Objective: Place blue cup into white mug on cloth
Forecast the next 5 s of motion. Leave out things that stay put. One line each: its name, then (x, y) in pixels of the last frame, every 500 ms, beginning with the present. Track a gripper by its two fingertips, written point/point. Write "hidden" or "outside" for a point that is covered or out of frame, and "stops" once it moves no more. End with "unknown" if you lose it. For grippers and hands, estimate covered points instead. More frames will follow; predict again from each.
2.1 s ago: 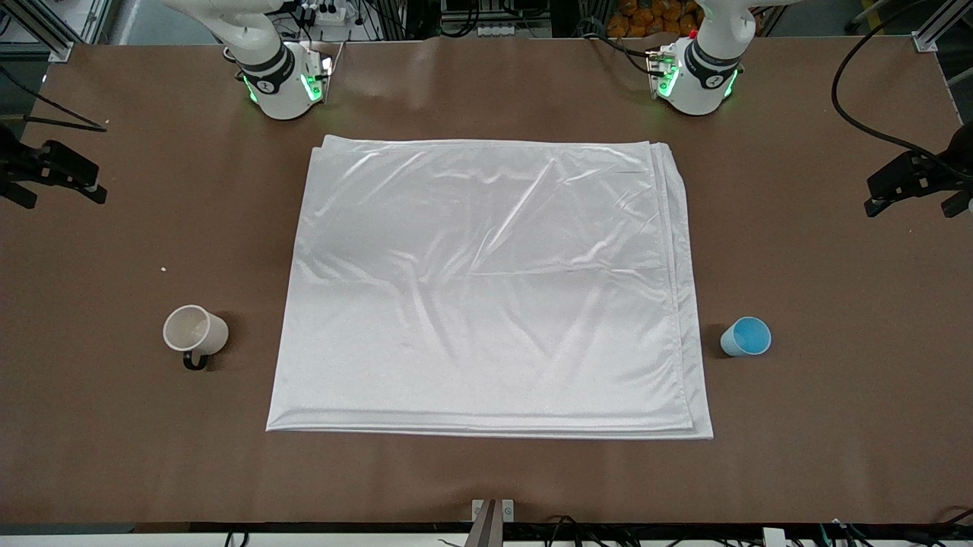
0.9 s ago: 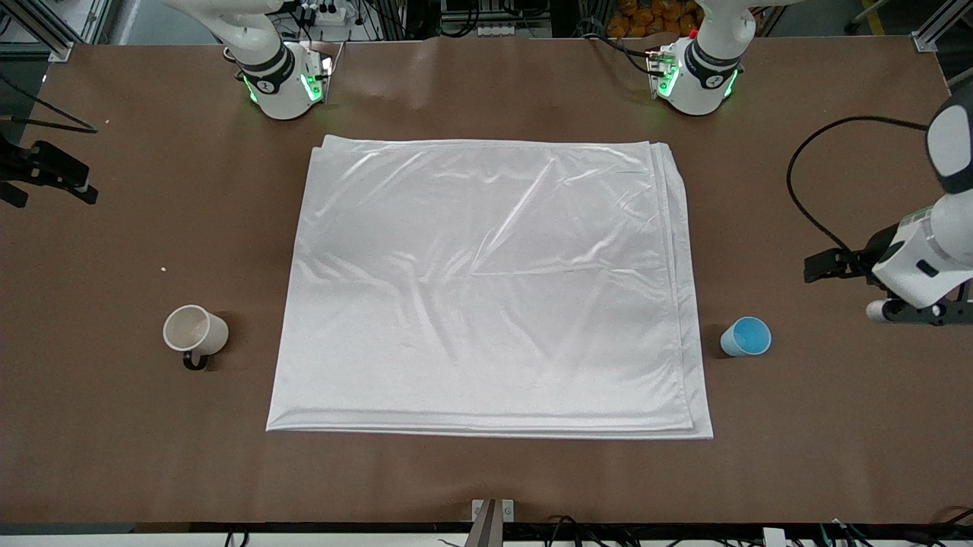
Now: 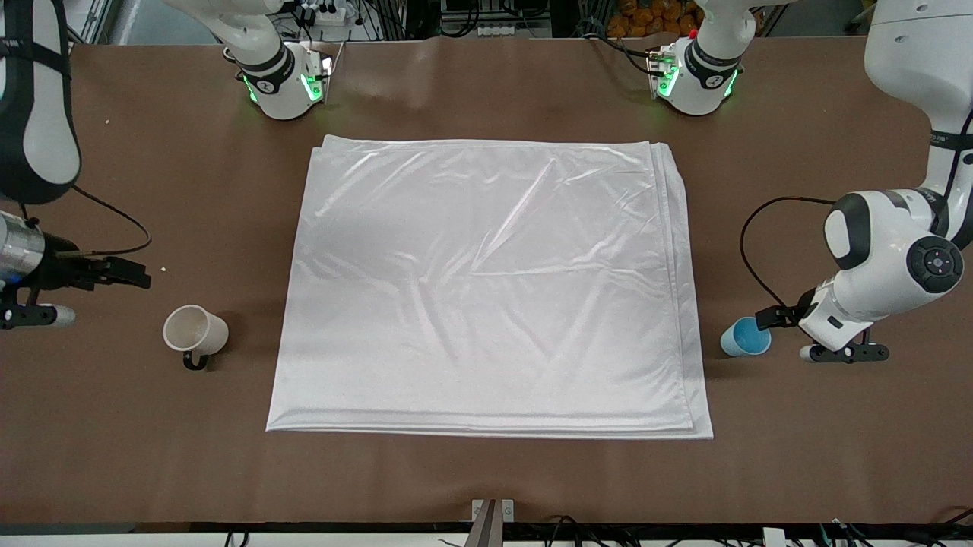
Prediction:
white mug with black handle: (196, 333) (196, 333) (197, 332) (199, 331) (205, 328) (258, 317) (338, 302) (427, 291) (470, 286) (481, 289) (482, 289)
robot's left gripper: (761, 327)/(805, 326) (754, 333)/(796, 332) (752, 333)/(788, 332) (758, 336)/(763, 336) (760, 339)/(762, 339) (762, 345)/(764, 345) (772, 342)/(774, 342) (774, 341)/(776, 341) (774, 340)/(777, 341) (776, 341)/(778, 341) (764, 334)/(766, 334)
robot's right gripper: (95, 285)/(147, 283) (132, 332)/(178, 328) (162, 345)/(203, 341) (181, 352)/(212, 349) (197, 352)/(205, 351) (244, 342)/(252, 343) (325, 325)/(333, 330) (407, 312)/(413, 318) (450, 304)/(456, 310) (448, 299)/(466, 316) (380, 307)/(412, 332)

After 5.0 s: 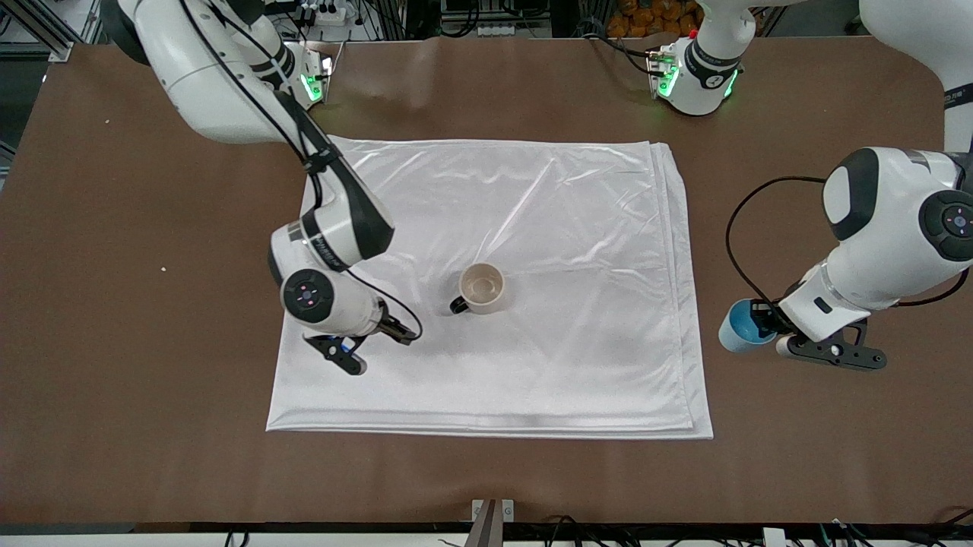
blue cup: (745, 325) (693, 313) (612, 286) (535, 261) (495, 259) (478, 264) (480, 272) (482, 286) stops
robot's left gripper: (762, 333)/(765, 334) (713, 321)/(715, 321) (631, 294)/(633, 294) (551, 257)/(553, 256) (505, 255)/(507, 255) (494, 261)/(496, 260) (493, 268)/(495, 267) (487, 274)/(503, 272) (493, 264)/(542, 258) (628, 233)/(687, 223) (780, 219)/(848, 212)
robot's right gripper: (372, 308)/(406, 332) (290, 319)/(329, 334) (259, 321)/(299, 332) (264, 283)/(305, 290) (226, 245)/(273, 250) (177, 223)/(231, 228) (148, 211)/(204, 212) (146, 220)/(203, 220) (124, 224)/(184, 224) (108, 230)/(169, 233) (108, 232)/(169, 232)

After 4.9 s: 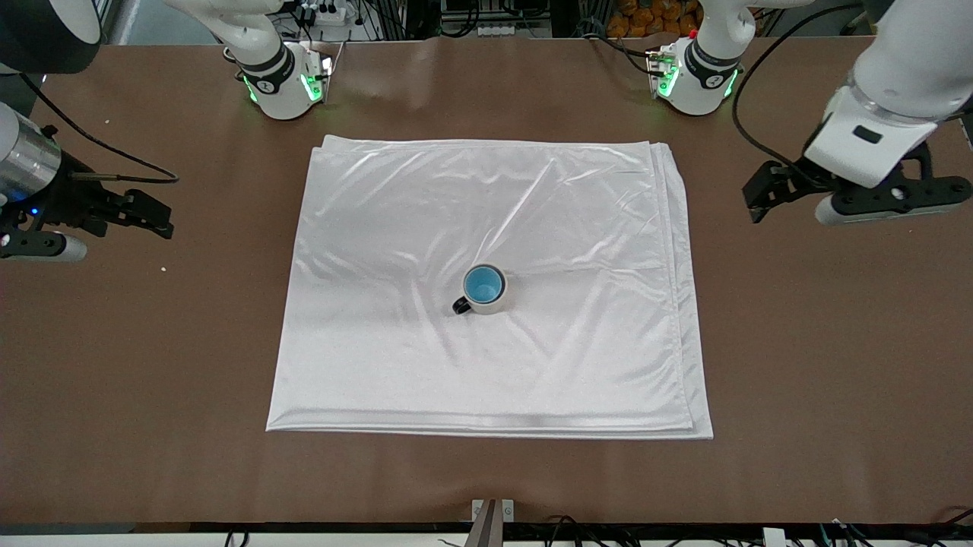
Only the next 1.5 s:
robot's left gripper: (755, 219)/(821, 211) (818, 223)/(886, 217) (820, 222)/(886, 219) (843, 224)/(907, 221)
robot's right gripper: (108, 231)/(169, 233) (100, 234)/(162, 231) (85, 235)/(147, 234) (84, 238)/(146, 236)

